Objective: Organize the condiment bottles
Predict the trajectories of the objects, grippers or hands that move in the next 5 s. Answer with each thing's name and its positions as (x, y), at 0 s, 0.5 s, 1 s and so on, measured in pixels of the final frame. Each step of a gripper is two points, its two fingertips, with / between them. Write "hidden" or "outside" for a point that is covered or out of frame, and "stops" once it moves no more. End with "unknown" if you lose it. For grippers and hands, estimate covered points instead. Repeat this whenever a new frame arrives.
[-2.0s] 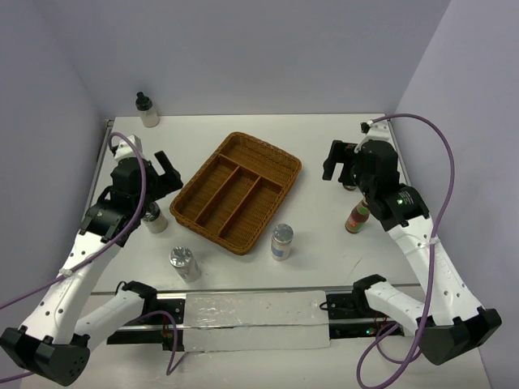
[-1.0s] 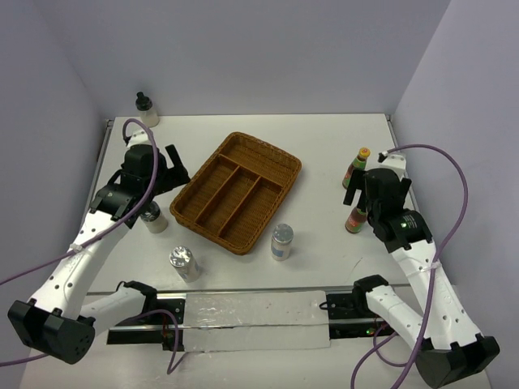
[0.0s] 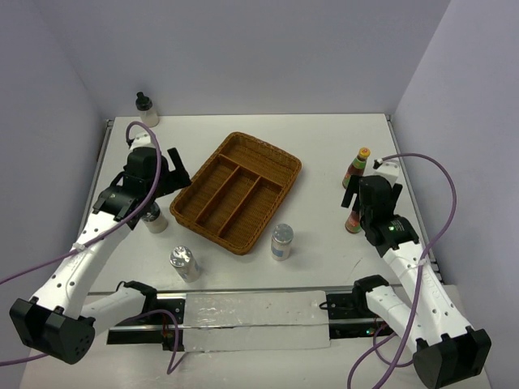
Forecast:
red sauce bottle with yellow cap: (358, 214) (358, 213) (357, 213) (354, 206) (347, 184) (314, 162) (272, 142) (258, 143) (251, 147) stops
robot's left gripper: (159, 184)/(187, 174) (160, 184)/(187, 174) (160, 184)/(187, 174) (160, 184)/(187, 174) (159, 184)/(187, 174) (155, 185)/(183, 175) (150, 189)/(178, 177) (146, 191)/(174, 179) (146, 195)/(174, 184) stops
robot's right gripper: (352, 193)/(379, 201) (354, 191)/(375, 196) (355, 193)/(374, 198) (361, 193)/(373, 197) (362, 175)/(374, 178) (307, 131)/(320, 132) (269, 119)/(280, 120) (254, 123)/(265, 123) (242, 125)/(263, 124) (234, 111)/(261, 110) (345, 97)/(375, 109)

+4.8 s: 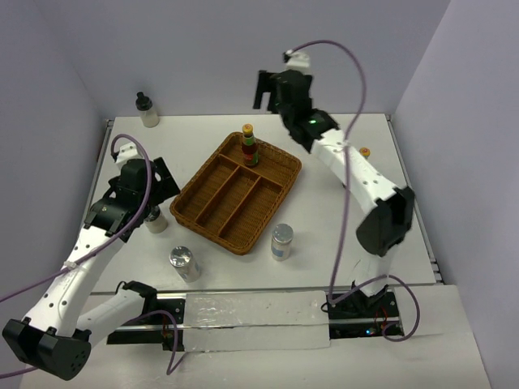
green-labelled sauce bottle with yellow cap: (356, 169) (356, 169) (356, 169) (356, 169) (356, 169) (340, 161) (314, 146) (292, 148) (279, 155) (275, 160) (270, 164)
robot's right gripper: (260, 92)/(290, 95) (357, 131)/(386, 143) (354, 142)/(380, 153) (355, 146)/(375, 154) (358, 151)/(371, 156) (356, 154)/(367, 157) (316, 126)/(327, 128) (281, 124)/(293, 124) (275, 134)/(286, 134) (269, 139)/(280, 138) (255, 139)/(282, 138)

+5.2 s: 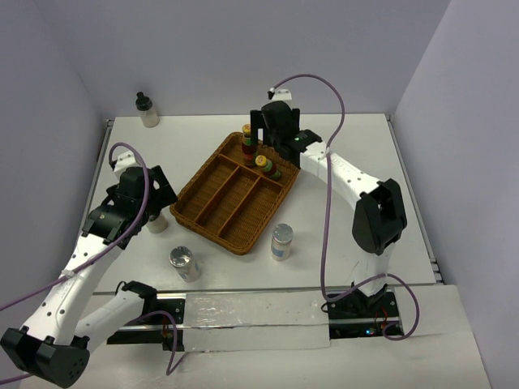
robot's right gripper: (256, 134)/(284, 133) (251, 141)/(279, 139) (237, 158)/(265, 153) (245, 159)/(271, 156) (255, 159)/(267, 158) (255, 151)/(266, 150) (258, 142)/(268, 141) (262, 138)/(273, 138) (262, 145)/(284, 144) stops

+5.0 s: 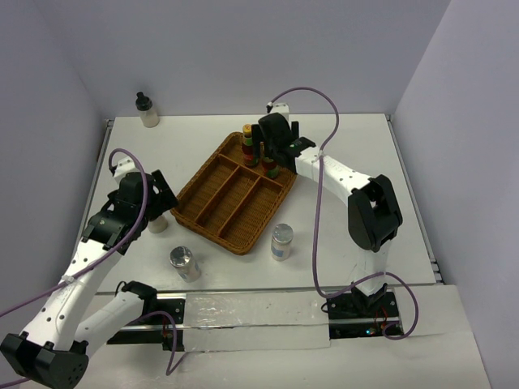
silver-lidded spice jar: (281, 241) (281, 241) (281, 241) (281, 241) (281, 241) (281, 241) (286, 239) (267, 199) (238, 173) stops
robot's right gripper: (261, 148)/(287, 146) (252, 139)/(279, 136) (252, 125)/(282, 122) (279, 181)/(308, 173) (270, 224)/(296, 211) (270, 238)/(292, 224) (276, 235)/(292, 225) (261, 196)/(280, 186) (227, 165)/(247, 157) (228, 163)/(246, 157) (231, 166)/(248, 161)

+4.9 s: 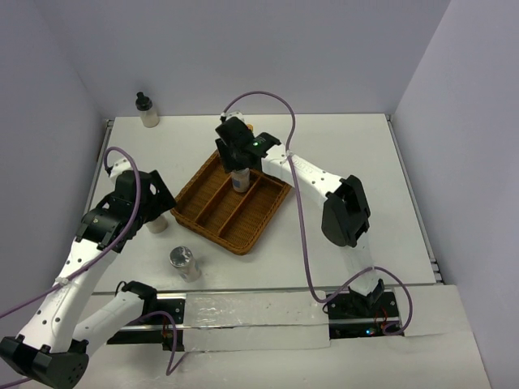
silver-lidded spice jar: (185, 264) (185, 264) (185, 264) (185, 264) (185, 264) (185, 264) (185, 263) (195, 227) (209, 186) (221, 183) (225, 191)
robot's left gripper: (142, 212)/(170, 198) (144, 207)/(174, 195) (160, 233)/(190, 224) (168, 252)/(196, 238) (165, 264)/(193, 248) (167, 265)/(192, 250) (170, 266)/(189, 256) (180, 226)/(201, 216) (196, 181)/(216, 175) (213, 180)/(233, 176) (216, 192)/(235, 189)
robot's right gripper: (230, 165)/(247, 160) (227, 167)/(251, 159) (224, 147)/(253, 140) (234, 130)/(265, 124) (235, 136)/(266, 130) (235, 138)/(266, 132) (236, 140)/(266, 134) (256, 141)/(289, 136) (313, 163)/(346, 163) (330, 172)/(364, 175) (330, 174)/(362, 177)

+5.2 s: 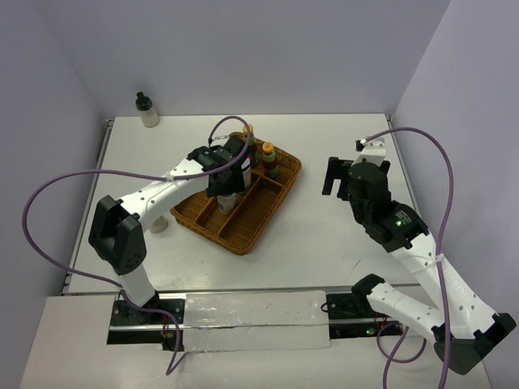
robot's left gripper: (217, 194)/(236, 191) (213, 196)/(239, 192) (203, 167)/(233, 160) (128, 140)/(155, 125) (133, 120)/(157, 112) (132, 123)/(154, 116) (134, 117)/(156, 111) (133, 110)/(155, 105) (134, 107)/(154, 103) (137, 108)/(153, 105) (137, 113)/(155, 110)
robot's right gripper: (329, 175)/(362, 177) (328, 176)/(361, 178) (329, 176)/(361, 178) (324, 177)/(356, 178) (312, 177)/(342, 177) (309, 176)/(339, 176) (306, 175)/(335, 175) (303, 175)/(332, 174) (301, 174)/(330, 174) stops

